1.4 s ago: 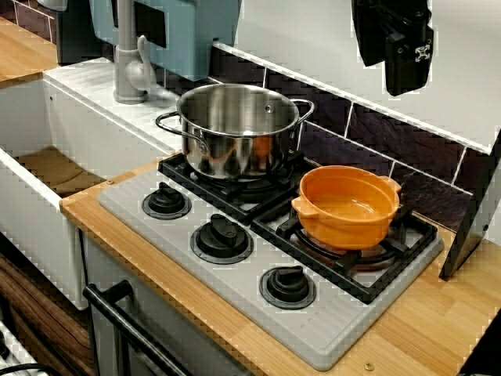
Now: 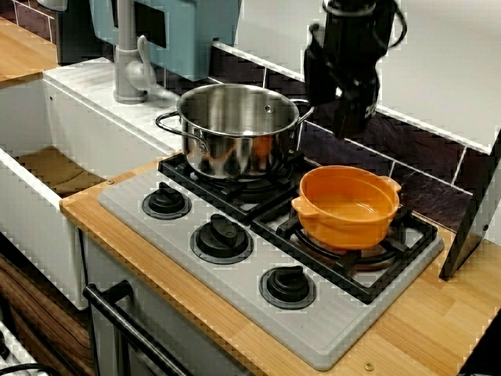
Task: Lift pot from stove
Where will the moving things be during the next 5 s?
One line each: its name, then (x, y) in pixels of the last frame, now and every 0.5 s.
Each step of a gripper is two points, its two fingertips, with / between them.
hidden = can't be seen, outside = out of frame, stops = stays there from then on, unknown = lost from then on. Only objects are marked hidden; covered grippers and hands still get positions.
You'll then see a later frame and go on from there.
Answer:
orange pot: (347, 207) (347, 207) (347, 207) (347, 207) (348, 208) (353, 211) (362, 215) (371, 220) (368, 216) (368, 197) (367, 190)
black robot gripper: (314, 104)/(344, 138) (313, 137)/(342, 170) (314, 159)/(341, 192) (318, 169)/(345, 202) (323, 182)/(349, 215) (326, 186)/(343, 208) (330, 189)/(343, 204) (335, 192)/(343, 201) (333, 185)/(340, 193) (331, 167)/(338, 174) (330, 160)/(337, 167)

